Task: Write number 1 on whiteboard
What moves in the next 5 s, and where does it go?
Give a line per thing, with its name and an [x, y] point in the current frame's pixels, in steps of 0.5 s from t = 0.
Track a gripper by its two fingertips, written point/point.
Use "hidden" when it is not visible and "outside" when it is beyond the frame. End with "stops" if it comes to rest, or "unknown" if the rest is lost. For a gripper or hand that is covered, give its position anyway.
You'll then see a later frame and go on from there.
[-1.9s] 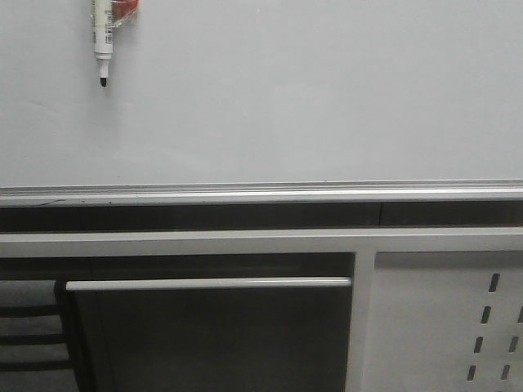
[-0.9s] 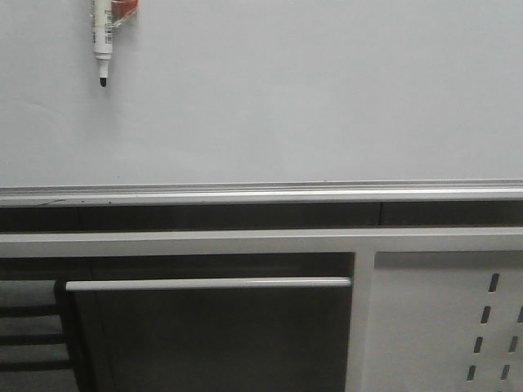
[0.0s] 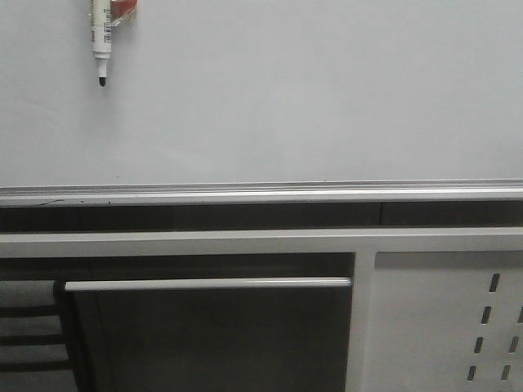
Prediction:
white marker with taped red magnet: [108, 28] [108, 28] [108, 28] [119, 29] [138, 32] [157, 34] [200, 59] [237, 97] [246, 114] [246, 118] [241, 117]
left gripper: outside outside [17, 2]/[11, 0] [50, 6]/[43, 2] [103, 12]/[96, 5] [157, 17]/[148, 8] [213, 71]/[200, 57] [244, 141]/[229, 123] [250, 168]/[236, 149] [250, 172]/[237, 152] [253, 175]/[233, 150]
right gripper: outside outside outside outside outside outside outside outside [309, 16]/[290, 0] [302, 18]/[283, 2] [292, 18]/[274, 3]

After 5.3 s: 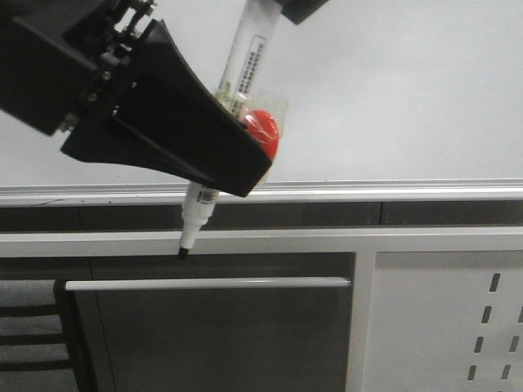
white marker with taped red magnet: [234, 114] [298, 68] hidden hidden [301, 46] [285, 41] [260, 32] [217, 31] [210, 35] [235, 41] [226, 42]
left gripper: [258, 179]/[228, 145] outside outside outside outside outside outside [187, 9]/[183, 0] outside outside outside

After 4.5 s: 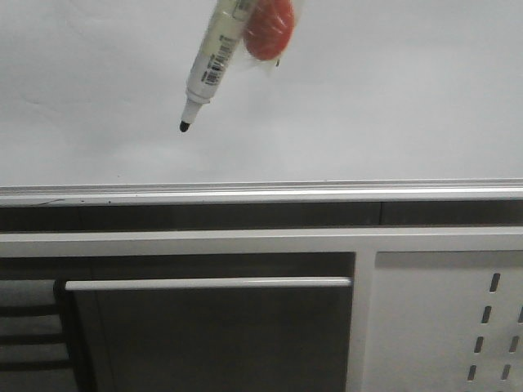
white marker with taped red magnet: [235, 41] [226, 42] [218, 43] [206, 41] [123, 26] [100, 28] [109, 31] [121, 34] stops
left gripper: outside outside outside [222, 11]/[208, 2] outside [115, 6]/[105, 1] [125, 8]/[114, 2] [144, 10]/[123, 2] outside outside outside

